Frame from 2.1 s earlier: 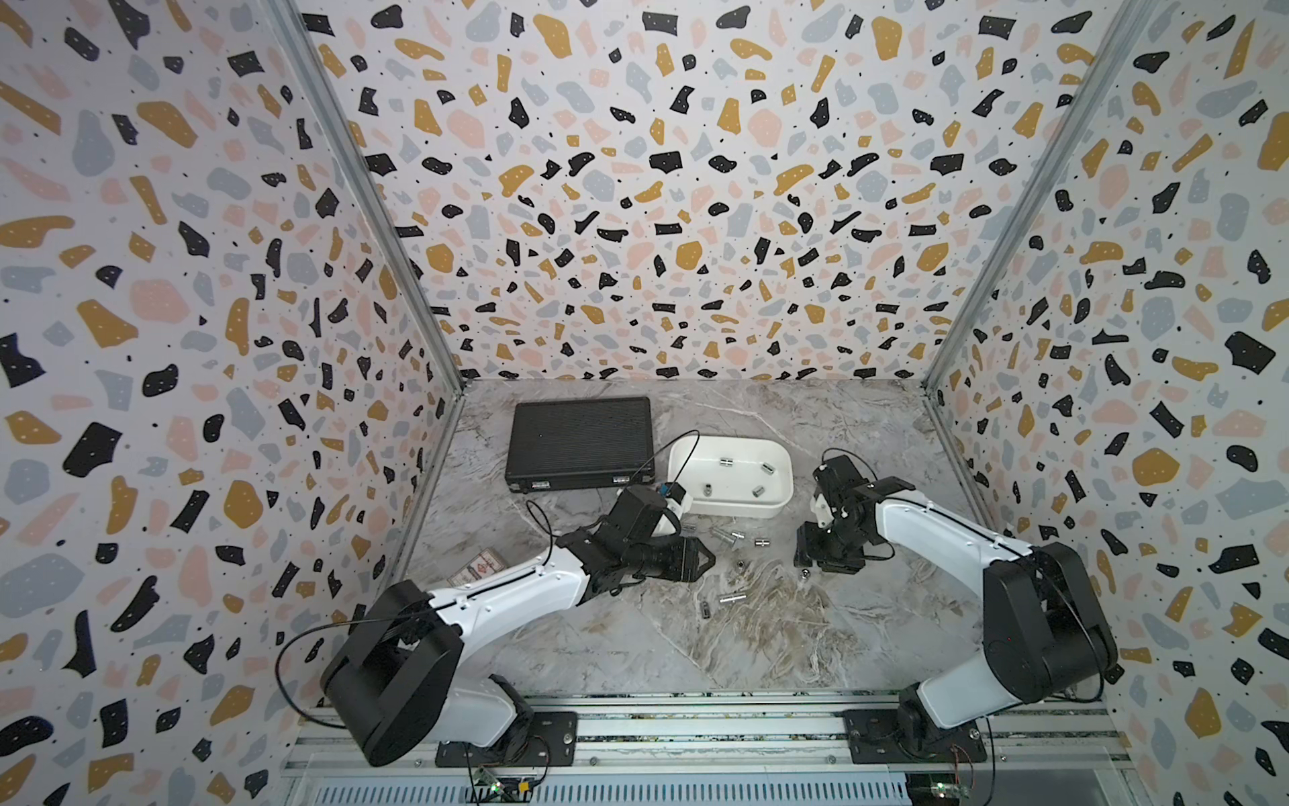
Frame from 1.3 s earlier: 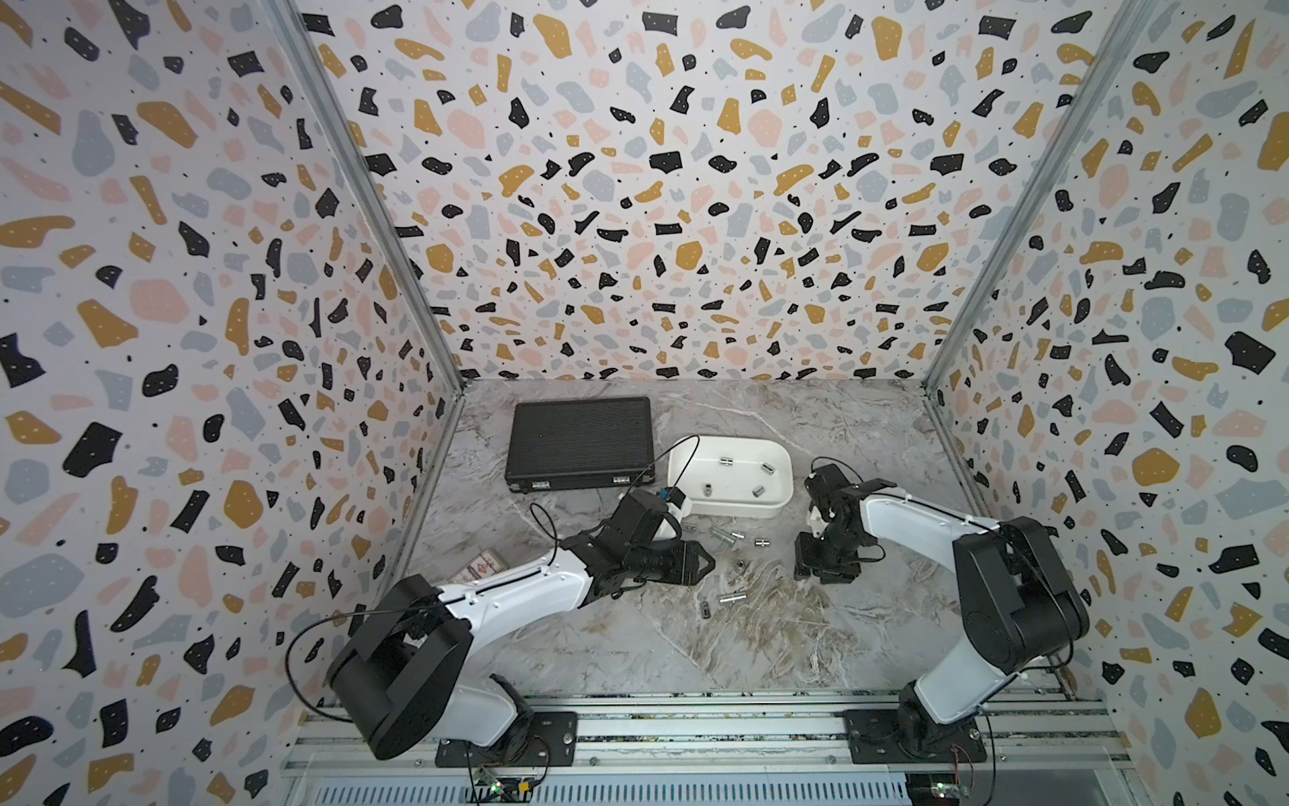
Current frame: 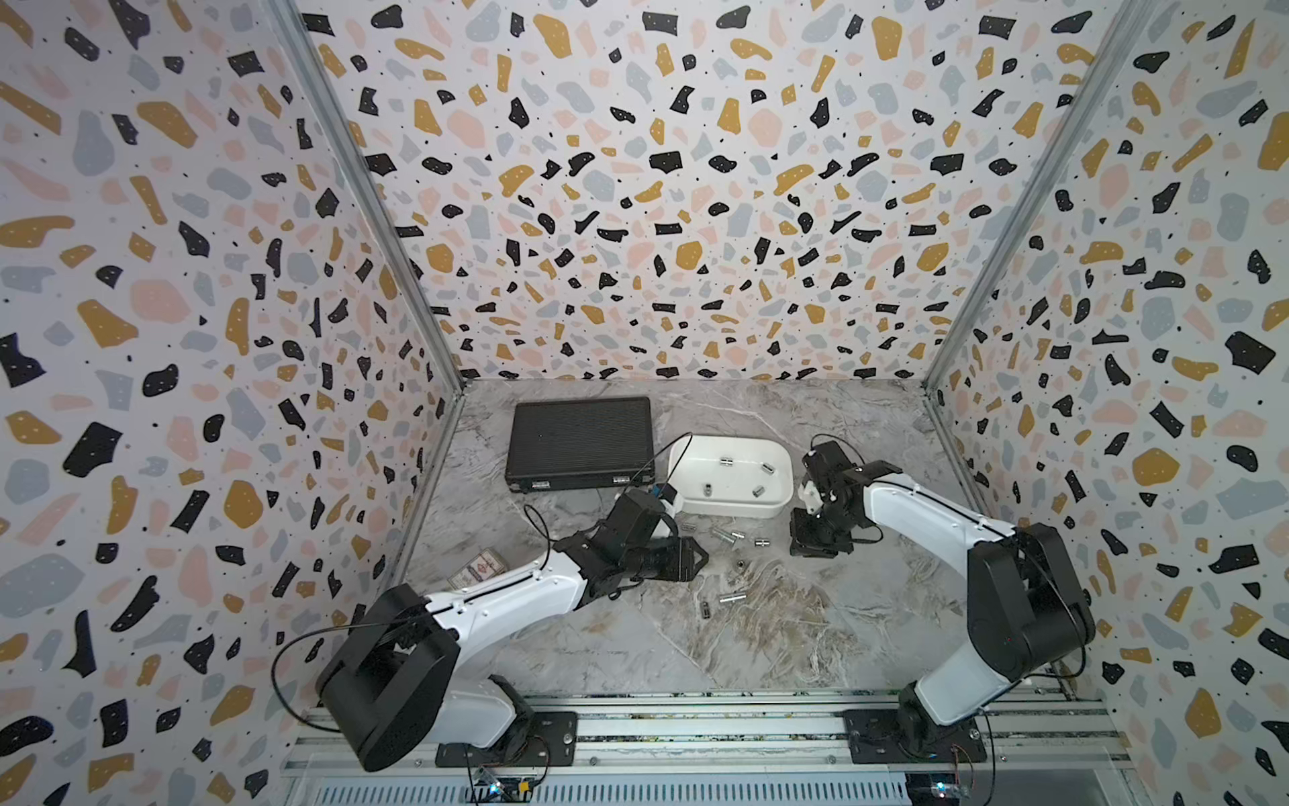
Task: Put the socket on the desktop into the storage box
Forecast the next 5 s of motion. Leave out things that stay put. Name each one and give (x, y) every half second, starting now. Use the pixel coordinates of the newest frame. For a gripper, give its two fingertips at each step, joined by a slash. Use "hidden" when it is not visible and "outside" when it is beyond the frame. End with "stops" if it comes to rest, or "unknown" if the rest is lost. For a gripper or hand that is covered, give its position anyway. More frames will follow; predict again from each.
small metal socket: (798, 550) (783, 506) (765, 481) (755, 479) stops
robot's left gripper: (685, 558)/(708, 559) (664, 545)/(688, 545) (646, 552)/(671, 551) (639, 559)/(664, 557) (635, 560)/(660, 558) (633, 563)/(658, 560) (621, 566)/(648, 562) (612, 561)/(640, 556) stops
robot's right gripper: (792, 552)/(802, 554) (778, 508)/(788, 509) (757, 479)/(766, 481) (748, 480)/(757, 481) (744, 479)/(760, 482) (745, 479)/(761, 482) (750, 475)/(766, 478) (752, 503)/(769, 506) (761, 538)/(778, 538) (762, 553)/(778, 553) (763, 558)/(779, 558)

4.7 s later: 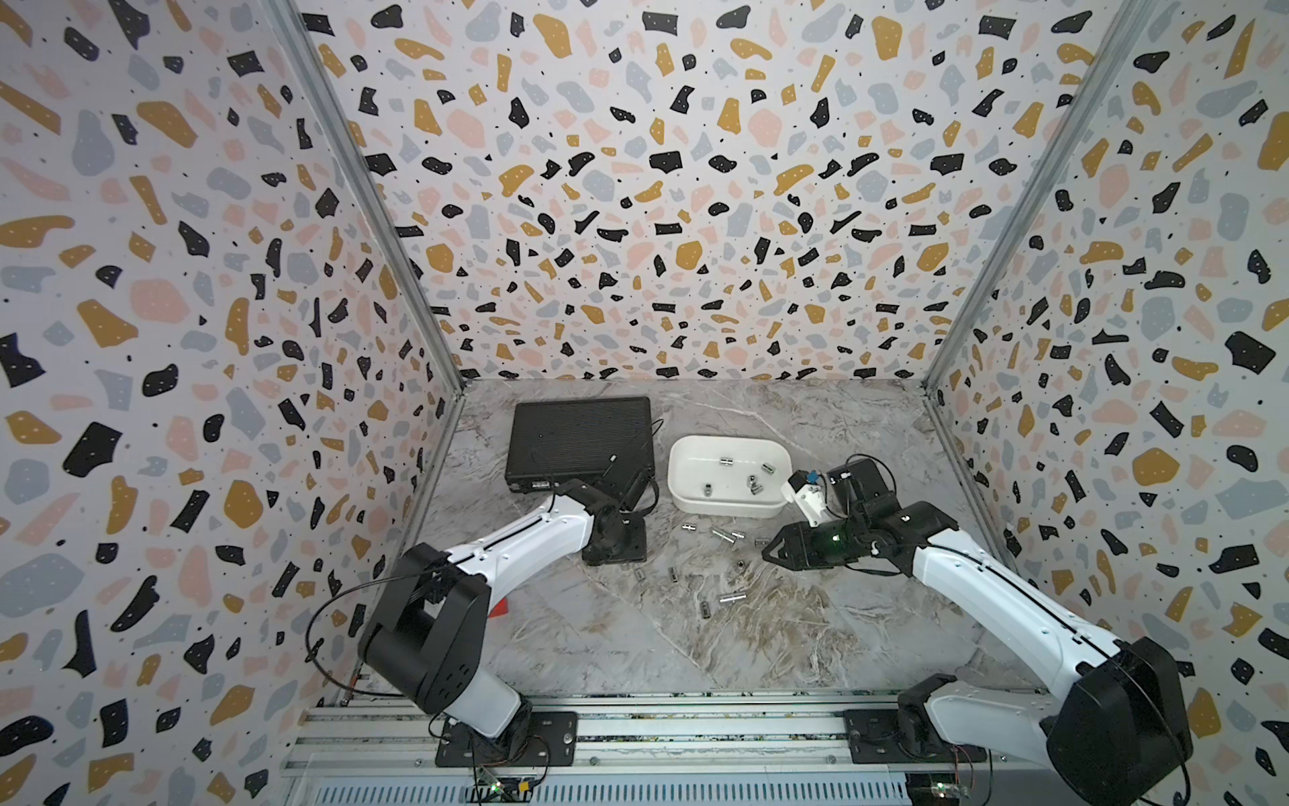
robot's left gripper: (611, 554)/(639, 552) (608, 560)/(633, 558) (611, 561)/(632, 560) (614, 561)/(631, 560) (619, 561)/(626, 560) (621, 549)/(628, 549) (641, 510)/(648, 509) (677, 483)/(684, 483) (696, 476)/(702, 476) stops
robot's right gripper: (763, 556)/(779, 556) (762, 558)/(778, 558) (762, 558)/(778, 558) (762, 558)/(779, 558) (762, 558)/(779, 559) (763, 556)/(779, 556) (774, 532)/(792, 534) (781, 528)/(799, 531) stops

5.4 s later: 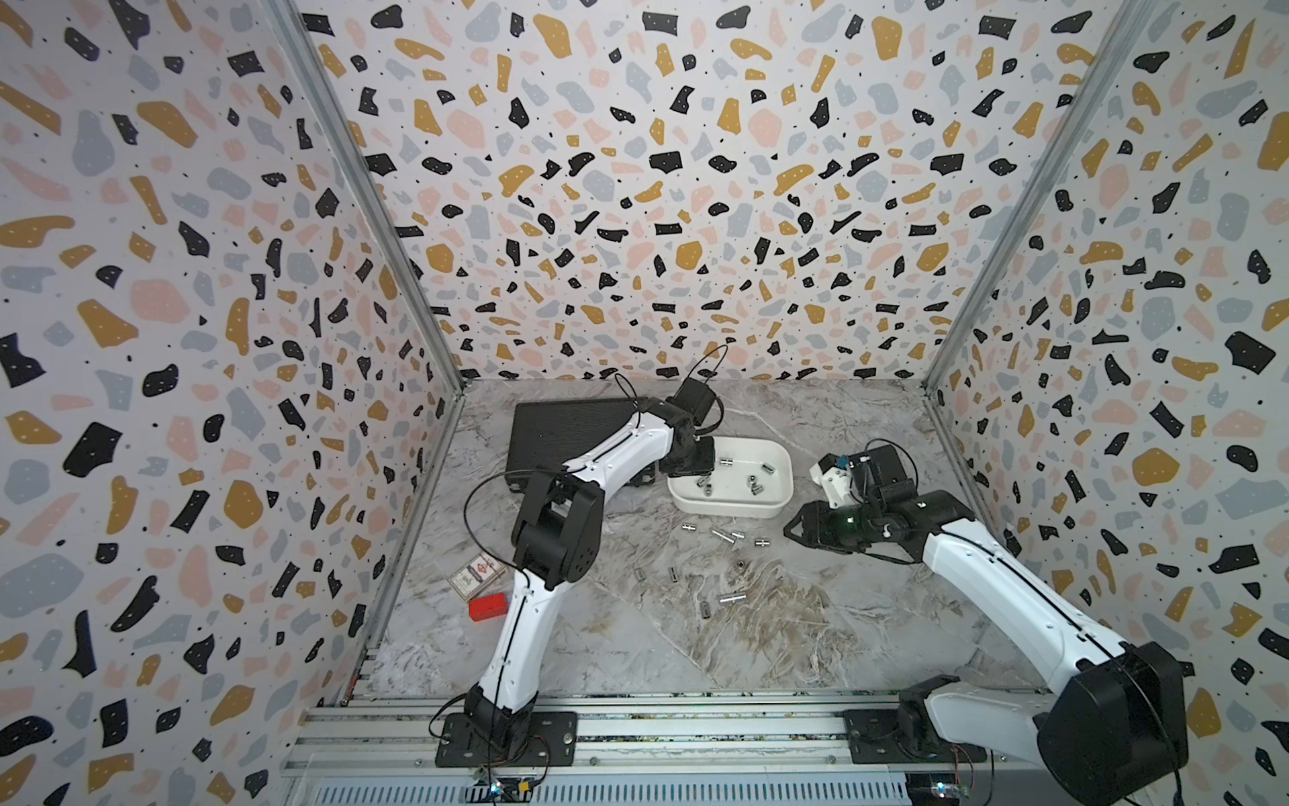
robot's left gripper: (693, 472)/(711, 471) (692, 470)/(713, 469) (676, 502)/(701, 501) (657, 537)/(683, 536) (645, 549)/(671, 548) (642, 557)/(668, 555) stops
robot's right gripper: (785, 531)/(803, 535) (787, 533)/(807, 537) (788, 536)/(812, 541) (788, 534)/(812, 539) (775, 533)/(800, 535) (766, 535)/(791, 536) (757, 535)/(783, 535) (752, 535)/(777, 535) (752, 542)/(776, 542) stops

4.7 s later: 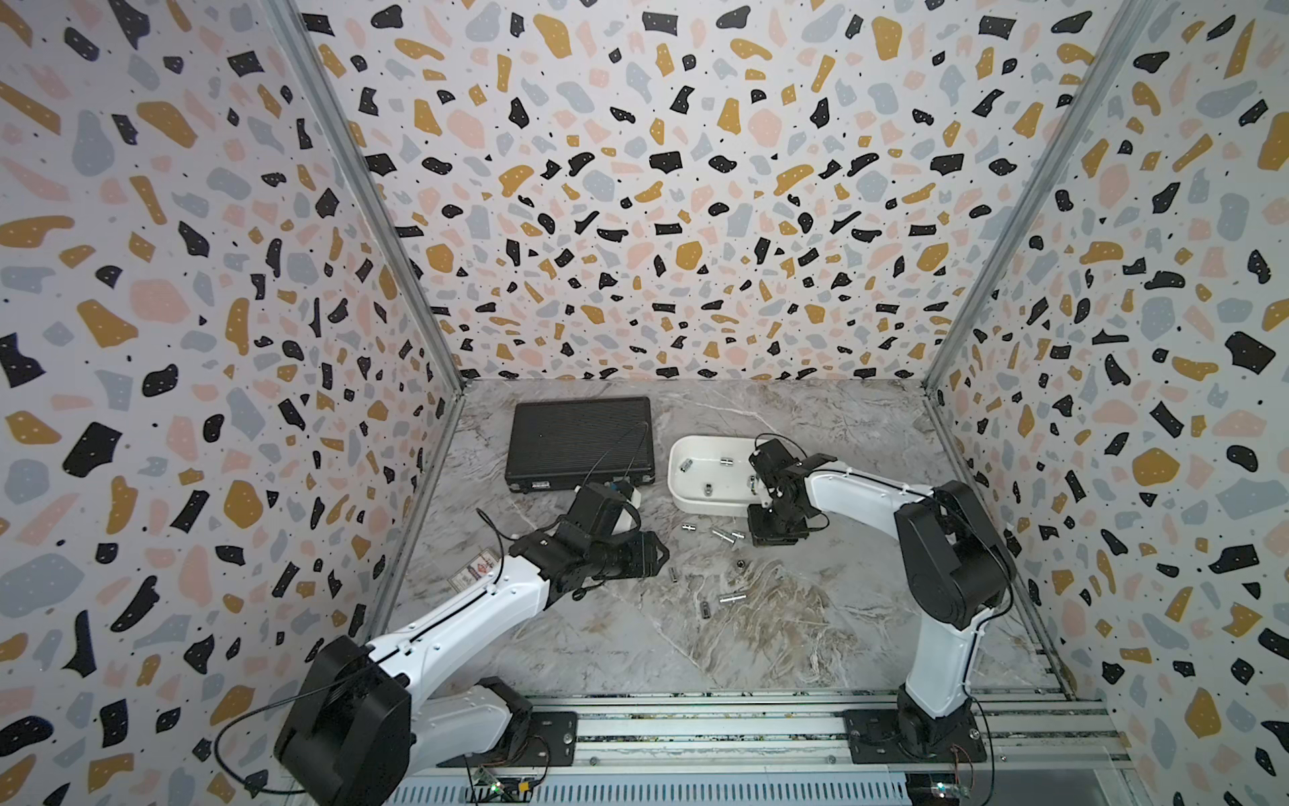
small metal socket: (761, 542) (763, 540) (765, 530) (759, 499) (756, 476) (754, 467) stops
robot's left gripper: (643, 558)/(669, 555) (641, 560)/(667, 557) (643, 557)/(669, 553) (649, 531)/(675, 528) (646, 520)/(672, 516) (646, 517)/(671, 512) (647, 511)/(672, 507) (647, 512)/(672, 507) (643, 516)/(668, 511) (633, 532)/(659, 527) (624, 549)/(650, 544)
robot's right gripper: (755, 543)/(768, 543) (756, 542)/(768, 542) (758, 528)/(771, 528) (751, 495)/(764, 495) (748, 471)/(761, 472) (751, 465)/(764, 466) (745, 462)/(761, 464) (744, 463)/(762, 464) (746, 463)/(764, 465) (749, 478)/(768, 479) (751, 503)/(771, 504)

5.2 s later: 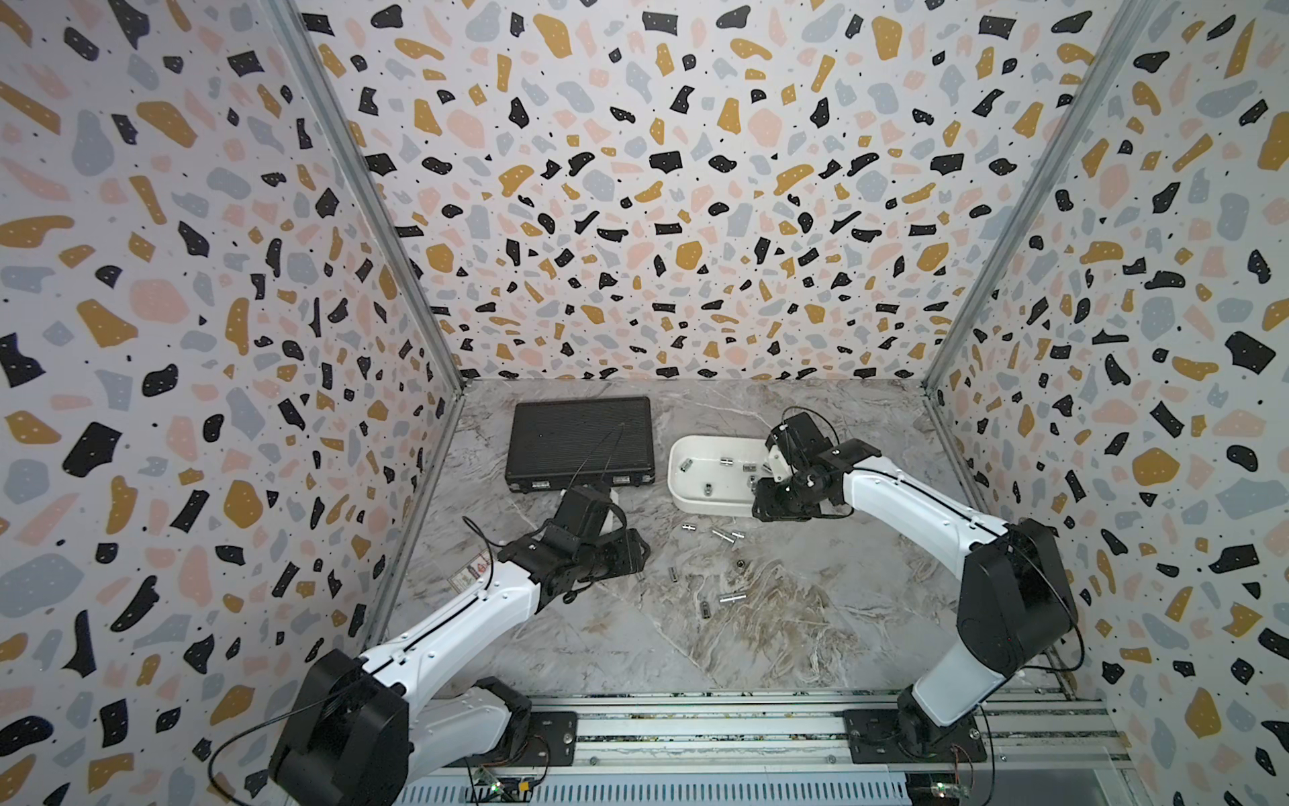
robot's right gripper: (753, 513)/(773, 513) (753, 537)/(774, 536) (744, 550)/(766, 548) (735, 559)/(757, 556) (732, 563)/(754, 559) (730, 566)/(751, 562) (727, 565)/(747, 561) (727, 566)/(745, 562) (727, 567)/(746, 562) (731, 568)/(743, 565) (738, 572)/(746, 570)

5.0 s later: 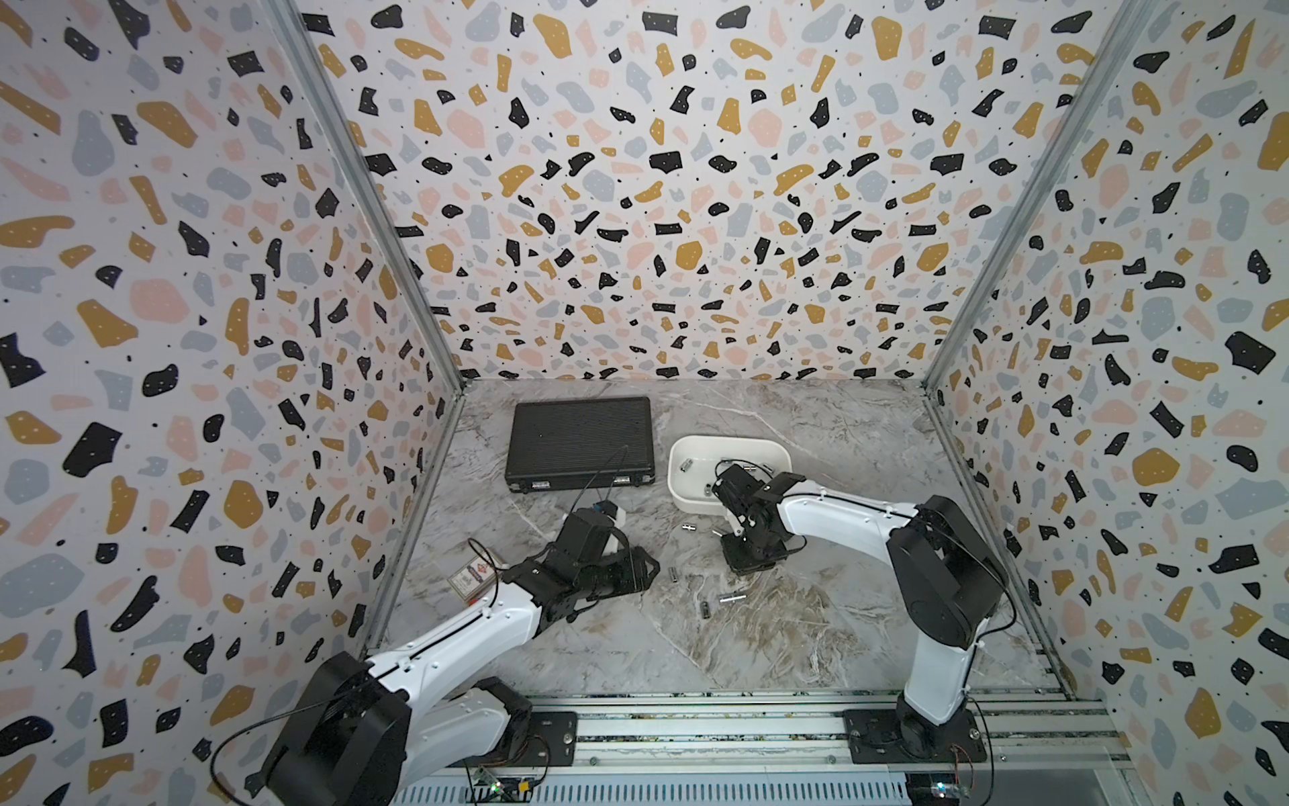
dark metal socket: (739, 568) (740, 559) (735, 526) (733, 483) (723, 463) (719, 463) (707, 472) stops
robot's left gripper: (635, 573)/(659, 568) (635, 573)/(659, 568) (640, 559)/(664, 553) (645, 545)/(669, 540) (644, 545)/(668, 540) (640, 547)/(664, 542) (636, 552)/(661, 547) (631, 558)/(656, 553) (618, 568)/(644, 562) stops
robot's right gripper: (738, 572)/(746, 570) (738, 563)/(746, 561) (735, 522)/(743, 520) (727, 475)/(735, 474) (719, 461)/(727, 461) (712, 459)/(722, 461) (710, 459)/(722, 461) (722, 466)/(737, 468) (736, 513)/(753, 513) (743, 565)/(761, 559) (740, 574)/(757, 565)

